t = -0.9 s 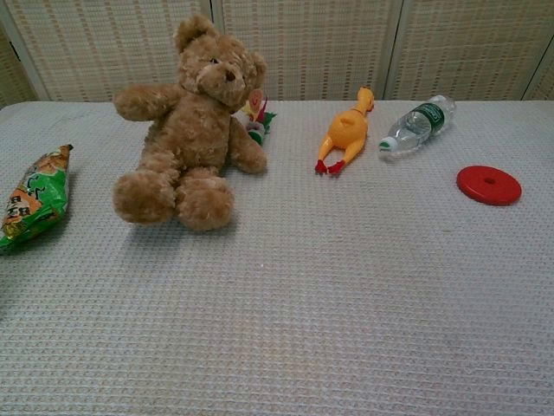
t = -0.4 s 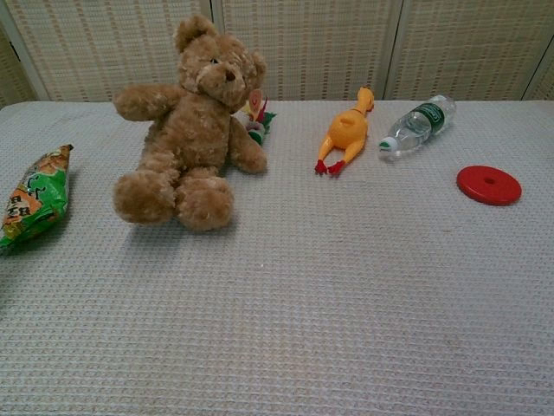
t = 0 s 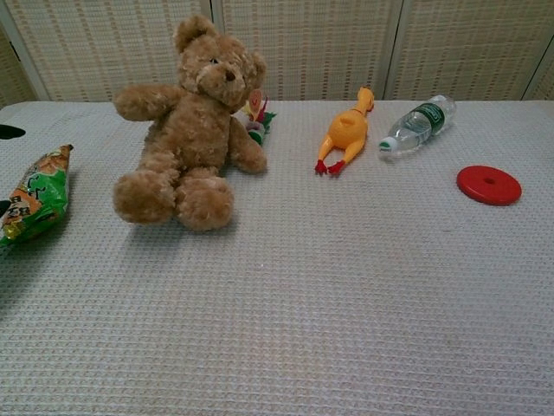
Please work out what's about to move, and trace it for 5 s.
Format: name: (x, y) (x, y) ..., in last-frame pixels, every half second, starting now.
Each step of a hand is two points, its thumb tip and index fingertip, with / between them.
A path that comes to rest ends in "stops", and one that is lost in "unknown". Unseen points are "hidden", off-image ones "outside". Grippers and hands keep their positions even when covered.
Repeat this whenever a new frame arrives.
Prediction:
left robot hand: (9, 203)/(24, 133) (81, 157)/(80, 98) (115, 139)/(106, 87) (137, 126)/(124, 82) (149, 122)/(139, 87) (147, 121)/(132, 92) (140, 117)/(126, 91) (138, 114)/(125, 88) (139, 121)/(128, 94) (140, 126)/(130, 100) (142, 114)/(132, 87)

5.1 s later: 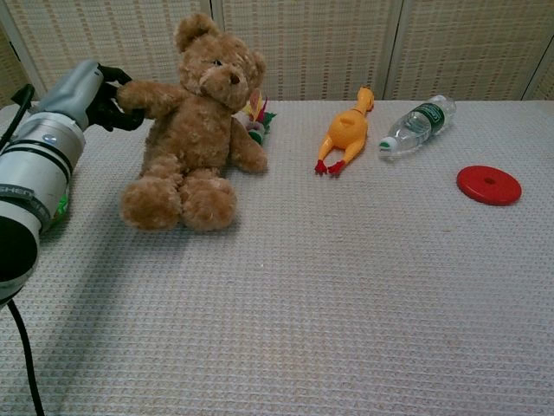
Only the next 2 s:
left robot hand: (142, 111)/(132, 83) (141, 117)/(132, 88) (133, 135)/(130, 100) (82, 155)/(99, 88) (4, 229)/(48, 150)

